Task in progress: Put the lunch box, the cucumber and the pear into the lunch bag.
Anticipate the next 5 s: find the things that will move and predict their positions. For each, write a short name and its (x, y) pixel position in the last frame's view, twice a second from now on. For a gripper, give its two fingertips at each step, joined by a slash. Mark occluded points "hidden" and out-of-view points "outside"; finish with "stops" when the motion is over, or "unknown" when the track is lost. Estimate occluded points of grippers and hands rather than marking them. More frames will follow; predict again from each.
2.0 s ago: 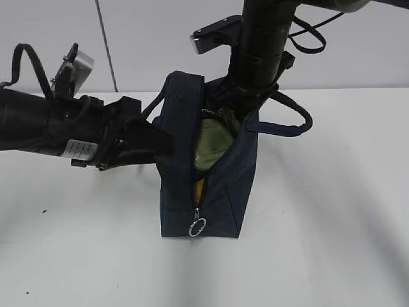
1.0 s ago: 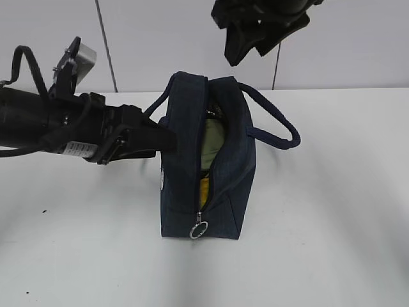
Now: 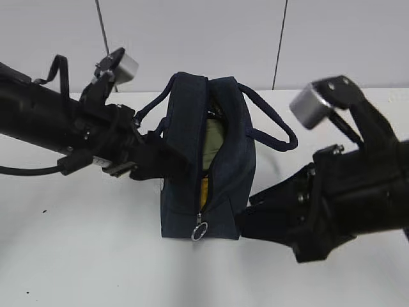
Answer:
navy lunch bag: (207, 155) (208, 156) (209, 155) (212, 157) (214, 159) stops
robot's left gripper: (175, 165)/(188, 168) (189, 178)/(192, 179) (192, 177)/(194, 178) (193, 180)/(195, 180) (195, 182)/(197, 183) stops
robot's right gripper: (241, 222)/(254, 209) (236, 210)/(249, 204) (211, 269)/(219, 256) (220, 277)/(228, 251) (218, 251)/(226, 227) (209, 251)/(217, 227) (200, 248)/(208, 226) (199, 240)/(205, 227) (200, 240)/(205, 229) (203, 242)/(206, 236) (209, 239)/(211, 233)

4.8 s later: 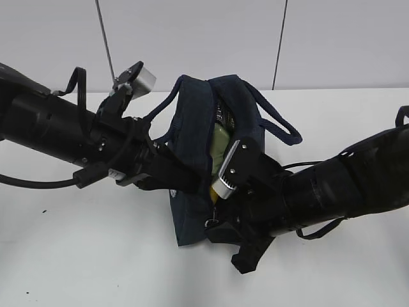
navy lunch bag: (217, 160) (217, 160) (217, 160) (217, 162) (216, 164) (216, 164) (216, 163) (215, 165) (213, 168) (212, 172) (212, 180)
robot's left gripper: (198, 183)/(199, 184) (198, 183)/(200, 184) (198, 183)/(200, 184) (199, 184)/(201, 184) (197, 192)/(207, 195) (197, 194)/(207, 198) (200, 184)/(207, 186) (200, 187)/(201, 187) (198, 195)/(198, 195) (189, 210)/(190, 210) (186, 220)/(186, 221)
robot's right gripper: (207, 237)/(210, 231) (211, 238)/(211, 238) (213, 231)/(214, 231) (219, 207)/(219, 206) (219, 197)/(219, 197) (219, 172)/(219, 172) (214, 151)/(214, 150) (214, 136)/(214, 136) (209, 122)/(209, 121) (200, 100)/(200, 100) (201, 94)/(201, 94)

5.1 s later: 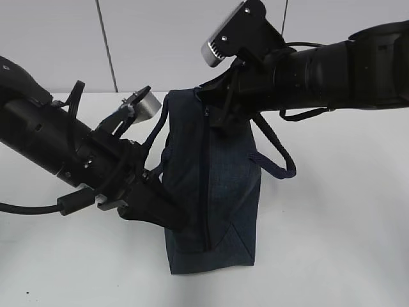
navy lunch bag: (212, 181) (213, 187) (212, 192) (212, 193) (212, 193) (213, 192) (214, 192) (214, 191) (214, 191) (216, 191) (220, 192)
robot's left gripper: (184, 224)/(184, 225) (179, 234)/(179, 234) (172, 243)/(172, 243) (171, 245)/(171, 245) (172, 243)/(173, 244) (174, 245)/(184, 249) (165, 203)/(174, 199) (145, 116)/(156, 103) (177, 111)/(188, 100) (192, 117)/(194, 115) (200, 117)/(201, 116)
robot's right gripper: (204, 95)/(204, 94) (221, 84)/(221, 84) (222, 84)/(222, 84) (220, 87)/(220, 87) (218, 94)/(218, 94) (216, 85)/(216, 85) (216, 81)/(216, 81) (216, 81)/(216, 81) (216, 81)/(216, 81) (217, 80)/(218, 80) (228, 83)/(229, 83)

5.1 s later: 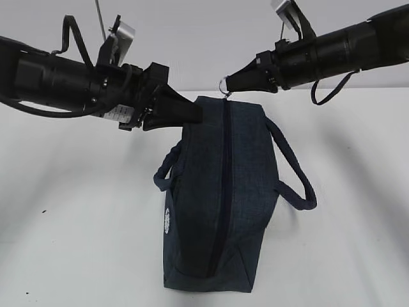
navy lunch bag: (220, 192) (218, 186) (215, 181) (212, 175) (211, 175) (210, 176) (209, 176) (205, 175) stops
robot's left gripper: (201, 117)/(202, 115) (211, 89)/(212, 87) (206, 91)/(208, 90) (197, 100)/(200, 98) (195, 107)/(207, 97) (199, 104)/(208, 95) (197, 104)/(206, 97) (174, 90)/(186, 88) (138, 81)/(146, 82) (50, 43)/(62, 45) outside
robot's right gripper: (230, 85)/(230, 85) (236, 92)/(236, 92) (235, 99)/(235, 99) (232, 87)/(235, 89) (225, 77)/(233, 85) (225, 73)/(232, 82) (242, 62)/(252, 67) (282, 68)/(298, 71) (319, 33)/(341, 34) outside outside

